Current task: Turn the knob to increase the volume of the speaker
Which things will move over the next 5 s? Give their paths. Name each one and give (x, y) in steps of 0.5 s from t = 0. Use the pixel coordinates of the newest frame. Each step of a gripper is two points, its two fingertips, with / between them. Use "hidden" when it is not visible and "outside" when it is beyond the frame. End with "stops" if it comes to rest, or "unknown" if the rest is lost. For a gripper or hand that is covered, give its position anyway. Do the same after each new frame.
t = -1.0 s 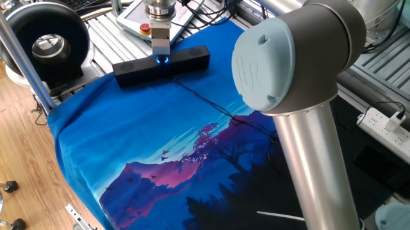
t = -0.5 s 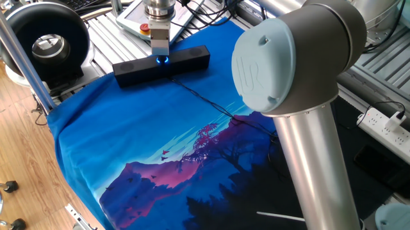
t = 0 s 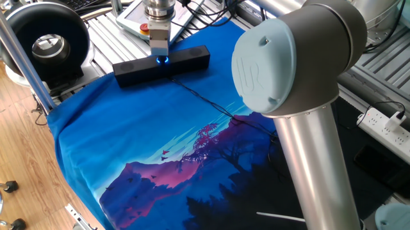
gripper: (162, 60)/(162, 59) (163, 61)/(163, 59) (164, 61)/(164, 60) (163, 60)/(164, 59) (162, 60)/(163, 59) (164, 59)/(165, 58) (163, 58)/(164, 57) (160, 57)/(161, 56) (161, 55)/(165, 53) (156, 61)/(168, 54) (157, 58)/(170, 48)

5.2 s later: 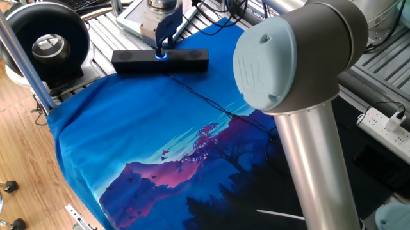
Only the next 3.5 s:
gripper: (160, 56)/(169, 47) (160, 56)/(166, 49) (160, 55)/(162, 51) (157, 58)/(160, 50) (156, 57)/(158, 49) (158, 56)/(160, 48) (158, 45)/(160, 41) (153, 40)/(154, 39)

